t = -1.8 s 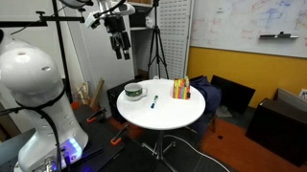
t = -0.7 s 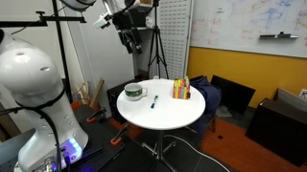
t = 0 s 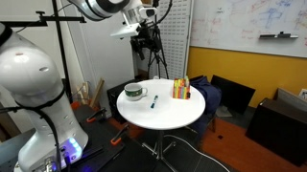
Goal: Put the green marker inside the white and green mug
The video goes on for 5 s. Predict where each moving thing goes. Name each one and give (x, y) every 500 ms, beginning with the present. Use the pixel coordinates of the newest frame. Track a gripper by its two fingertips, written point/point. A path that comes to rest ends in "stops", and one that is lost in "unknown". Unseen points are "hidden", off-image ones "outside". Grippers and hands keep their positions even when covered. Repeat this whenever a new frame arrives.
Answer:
gripper: (158, 59)/(144, 59) (162, 66)/(147, 67) (160, 70)/(147, 71) (162, 77)/(149, 77) (165, 81)/(152, 80) (166, 82)/(152, 82) (163, 85)/(150, 84) (166, 88)/(154, 86) (165, 94)/(153, 92) (164, 98)/(152, 95) (163, 100)/(151, 98)

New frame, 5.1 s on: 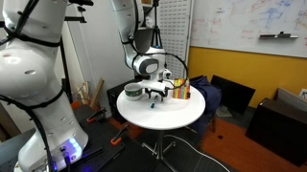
green marker: (154, 102) (154, 102) (155, 102) (159, 96) (163, 91) (166, 86) (165, 79) (165, 73) (166, 68) stops
gripper: (162, 100)/(151, 98) (158, 102)/(154, 100) (157, 102)/(155, 101) (161, 100)/(158, 100) (166, 93)/(163, 93) (168, 84)/(166, 85) (167, 78)/(164, 79) (166, 73)/(164, 74) (167, 68)/(165, 68) stops

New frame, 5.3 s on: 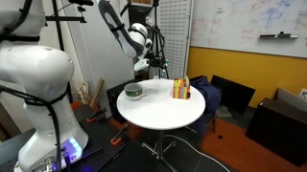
green marker: (165, 68) (158, 69) (152, 69) (146, 70) (142, 71) (140, 74) (137, 76) (135, 79) (135, 85) (135, 89) (135, 89)
gripper: (165, 68)/(163, 69) (159, 69)/(157, 70) (153, 69)/(151, 70) (147, 70)/(145, 70) (142, 71)/(141, 71) (137, 73)/(136, 73) (135, 76)/(133, 75) (136, 78)/(134, 78) (137, 79)/(132, 78) (137, 80)/(130, 77) (135, 78)/(128, 75)

